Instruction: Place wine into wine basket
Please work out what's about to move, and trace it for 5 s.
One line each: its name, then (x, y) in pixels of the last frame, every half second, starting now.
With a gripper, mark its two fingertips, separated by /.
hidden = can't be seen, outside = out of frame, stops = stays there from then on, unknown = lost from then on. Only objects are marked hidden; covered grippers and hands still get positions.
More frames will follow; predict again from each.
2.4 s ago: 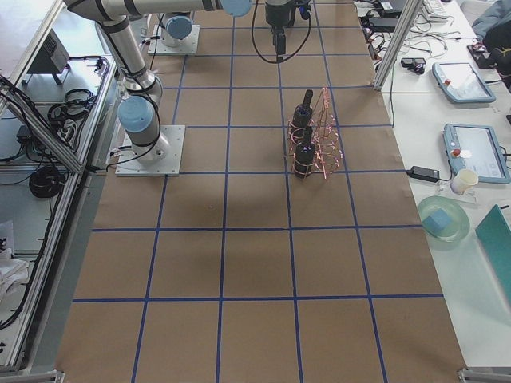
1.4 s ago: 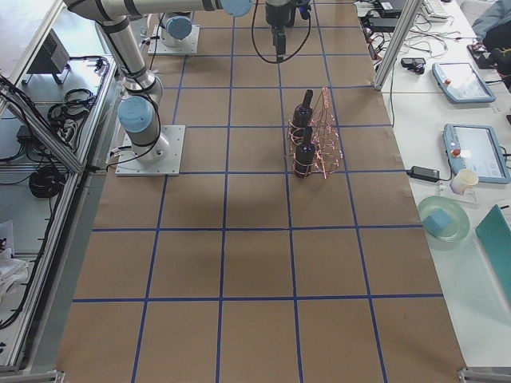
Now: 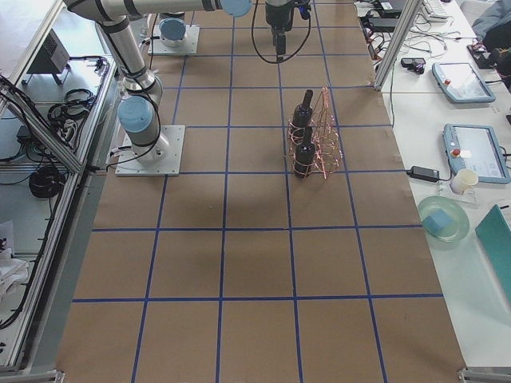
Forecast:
dark wine bottle: hidden hidden hidden (253, 54) (251, 59) (248, 63) stops
robot's left gripper: outside (277, 2)/(277, 6) (261, 19)/(260, 23) (253, 32)/(252, 37) (250, 36)/(248, 41) (249, 34)/(247, 41) (261, 16)/(259, 28) outside outside outside outside
robot's right gripper: (276, 47)/(279, 63) (276, 47)/(279, 63) (276, 47)/(279, 63) (276, 48)/(279, 64) (276, 48)/(279, 64) (276, 48)/(279, 64) (276, 47)/(279, 64) (276, 43)/(277, 60) (268, 30)/(268, 46) (260, 20)/(257, 34) (258, 18)/(255, 32)

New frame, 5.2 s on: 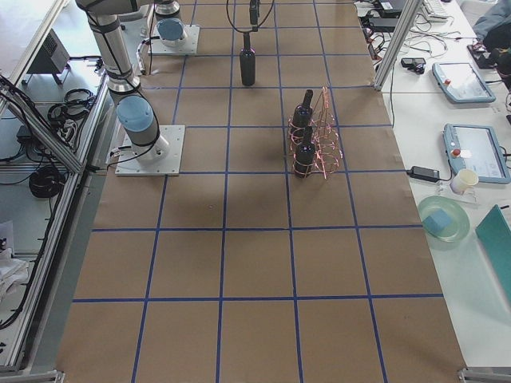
robot's right gripper: (257, 18)/(255, 31) (256, 17)/(254, 31) (256, 21)/(254, 34) (251, 29)/(249, 41) (249, 35)/(248, 46) (249, 37)/(248, 48) (247, 38)/(247, 46) (246, 39)/(246, 46) (247, 40)/(246, 44) (250, 34)/(250, 39) (256, 39)/(255, 44)

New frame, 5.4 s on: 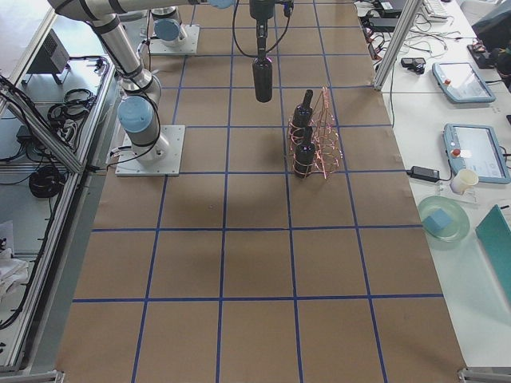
dark wine bottle: (263, 75) (279, 87) (295, 98) (308, 108) (308, 110) (308, 113) (308, 115) (308, 117) stops
robot's right gripper: (262, 50)/(262, 56) (275, 64)/(275, 71) (295, 78)/(295, 85) (308, 84)/(307, 92) (307, 88)/(306, 95) (309, 92)/(308, 99) (310, 95)/(308, 102) (309, 97)/(308, 104) stops

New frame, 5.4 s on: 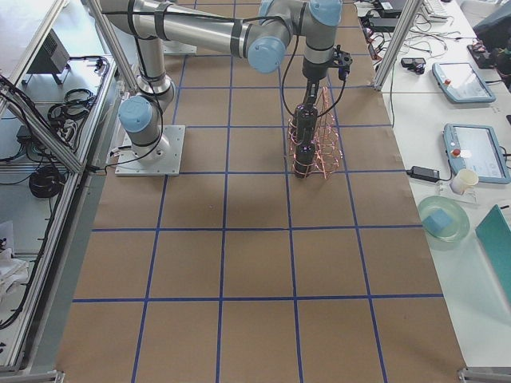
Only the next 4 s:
dark wine bottle: (306, 121) (305, 128) (304, 133) (303, 137) stops
robot's right gripper: (308, 102)/(308, 109) (310, 109)/(309, 116) (308, 114)/(307, 121) (306, 117)/(305, 124) (308, 109)/(306, 126) (302, 75)/(300, 94) (289, 41)/(283, 57) (273, 24)/(267, 37) (269, 19)/(261, 32)

